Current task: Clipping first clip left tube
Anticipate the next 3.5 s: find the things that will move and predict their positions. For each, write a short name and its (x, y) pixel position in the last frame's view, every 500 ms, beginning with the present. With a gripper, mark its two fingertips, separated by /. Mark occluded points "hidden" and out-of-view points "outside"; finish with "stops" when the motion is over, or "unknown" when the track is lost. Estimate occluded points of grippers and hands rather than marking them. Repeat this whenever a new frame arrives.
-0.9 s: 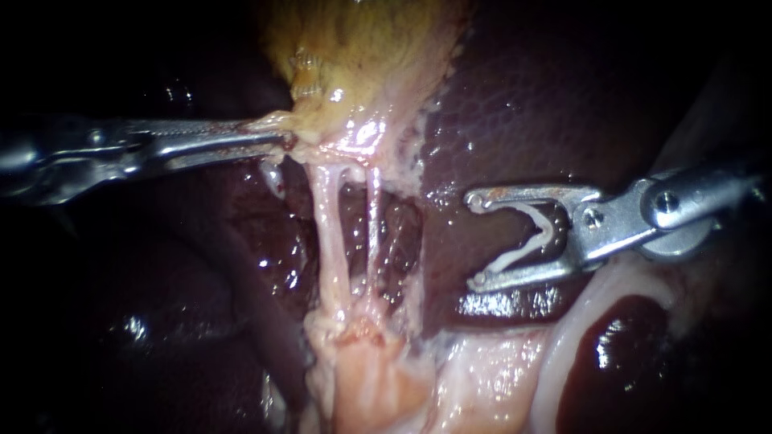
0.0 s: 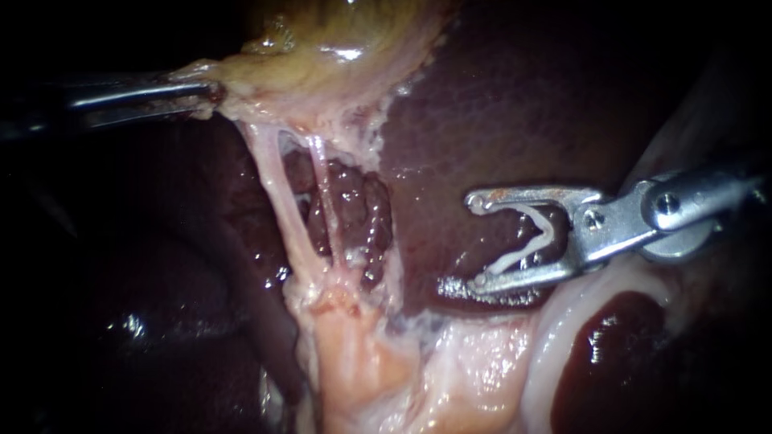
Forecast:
white surgical clip: (521, 236) (449, 272) (361, 288) (345, 260) (306, 280) (298, 321) (295, 329) (289, 327)
yellow gallbladder: (335, 59) (337, 61) (341, 63) (343, 64) (344, 68) (341, 73) stops
thick pink tissue tube: (283, 203) (284, 204) (286, 205) (289, 208) (290, 216) (283, 237) (282, 243) (281, 244)
left gripper: (221, 88)/(216, 101) (224, 90)/(218, 103) (230, 94)/(224, 108) (233, 101)/(227, 114) (237, 106)/(231, 120) (236, 113)/(230, 126) stops
right gripper: (469, 201)/(470, 287) (396, 234)/(387, 326) (315, 251)/(306, 334) (307, 229)/(296, 306) (263, 252)/(256, 328) (250, 293)/(245, 368) (247, 311)/(243, 362) (241, 322)/(239, 340)

